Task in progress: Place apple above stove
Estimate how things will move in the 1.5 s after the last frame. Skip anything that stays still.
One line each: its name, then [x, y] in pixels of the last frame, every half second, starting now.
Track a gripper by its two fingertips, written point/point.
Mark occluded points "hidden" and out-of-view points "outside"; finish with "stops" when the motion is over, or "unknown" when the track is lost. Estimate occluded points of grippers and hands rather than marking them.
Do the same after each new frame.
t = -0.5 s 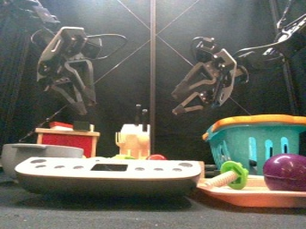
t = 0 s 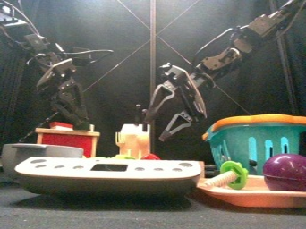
left gripper: [80, 129]/[87, 127] [71, 120]/[77, 116] [61, 124]/[68, 120] [59, 126]/[66, 122]
right gripper: [146, 122]/[161, 140] [142, 129]/[170, 141] [142, 160]/[171, 163] [139, 170]/[170, 171]

